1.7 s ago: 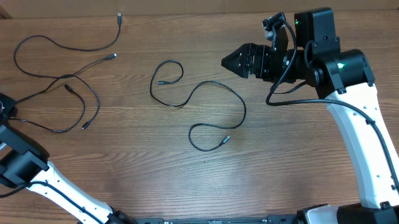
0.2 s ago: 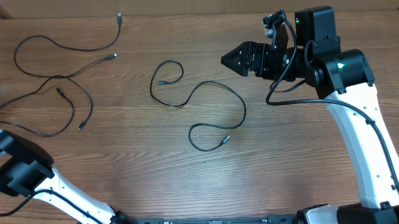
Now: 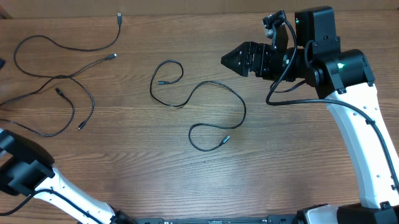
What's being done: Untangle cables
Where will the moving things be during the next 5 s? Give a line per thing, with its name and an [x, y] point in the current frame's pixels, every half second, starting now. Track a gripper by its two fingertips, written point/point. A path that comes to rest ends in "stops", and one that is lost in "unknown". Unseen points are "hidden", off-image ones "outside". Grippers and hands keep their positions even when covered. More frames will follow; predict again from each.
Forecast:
black USB cable: [48, 107] [48, 107] [48, 107] [48, 107] [50, 110] [52, 114] [53, 117] [51, 116] stops
robot's left gripper: outside/[6, 59] [59, 87]/[78, 65] [74, 96]/[96, 80] [84, 106]/[101, 95] [97, 103]/[98, 103] [98, 107]/[98, 107] [95, 112]/[99, 104] [90, 107]/[100, 92] [35, 101]/[49, 77] outside [9, 147]/[13, 126]

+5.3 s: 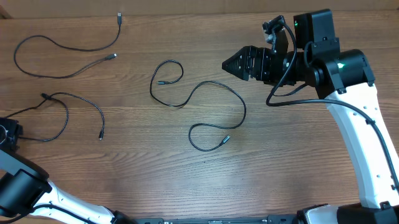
black USB cable: [50, 116] [50, 113] [51, 108] stops
robot's left gripper: [18, 146]/[22, 135] [15, 137]/[15, 137] [14, 120]/[14, 119] [16, 114]/[16, 114] [16, 133]/[22, 117] [4, 122]/[6, 95] [90, 83]/[99, 58] [174, 82]/[200, 73] [224, 103]/[253, 107] [229, 104]/[251, 107] [235, 107]/[244, 108]
robot's right gripper: [225, 67]/[249, 72] [225, 67]/[249, 73] [225, 67]/[249, 73] [225, 67]/[249, 73] [225, 67]/[249, 73] [229, 68]/[254, 74] [246, 68]/[276, 76] [299, 62]/[329, 79] [330, 68]/[358, 91] stops

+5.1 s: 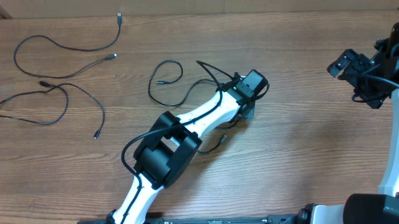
black USB cable with silver plugs: [196, 105] [184, 103] [167, 100] [176, 95] stops
robot's left gripper: [235, 108]/[240, 108] [224, 110]/[224, 110] [204, 104]/[204, 104] [205, 72]/[205, 72] [191, 66]/[216, 61] [206, 82]/[232, 79] [206, 91]/[225, 89] [218, 92]/[218, 92] [216, 97]/[216, 97] [207, 56]/[208, 56] [196, 60]/[218, 54]

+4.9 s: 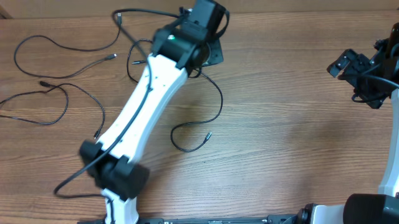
black USB cable with silver plugs: [175, 95] [175, 95] [175, 95] [175, 95] [173, 94] [174, 91] [190, 65] [160, 97] [178, 107] [181, 122] [148, 124]
robot's left gripper: [199, 55]/[210, 52] [200, 69]/[227, 60] [195, 76]/[214, 66] [197, 76]/[209, 71] [205, 75]/[205, 75] [207, 63]/[207, 63] [196, 28]/[196, 28] [168, 49]/[168, 49] [166, 58]/[166, 58] [154, 81]/[154, 81] [123, 86]/[123, 86]

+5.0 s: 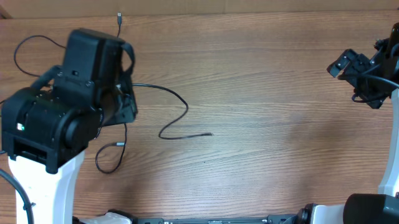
black USB cable with silver plugs: [148, 124] [142, 124] [115, 133] [61, 148] [37, 152] [35, 152] [41, 158] [49, 164] [60, 170] [67, 174] [69, 174]
robot's left gripper: [123, 86]/[123, 86] [109, 84]/[109, 84] [77, 92]/[77, 91] [8, 115]/[8, 115] outside [5, 108]/[5, 108] [30, 112]/[30, 112] [61, 138]/[61, 138] [77, 145]/[78, 145] [83, 151]/[87, 144] [78, 152]/[88, 136]

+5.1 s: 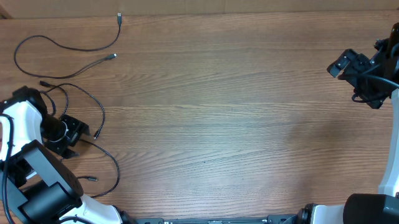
black USB cable with silver plugs: [70, 174] [70, 174] [72, 170] [74, 173] [76, 174] [76, 175] [76, 175] [76, 174] [77, 172] [78, 168] [79, 159]
robot's left gripper: [79, 154]/[89, 137] [94, 147]/[94, 147] [97, 136]/[97, 136] [82, 156]/[96, 130] [67, 157]/[81, 128] [54, 192]/[57, 161] [49, 207]/[44, 169] [76, 209]/[71, 177] [85, 211]/[81, 185] [77, 197]/[76, 191] [73, 170]/[73, 169]

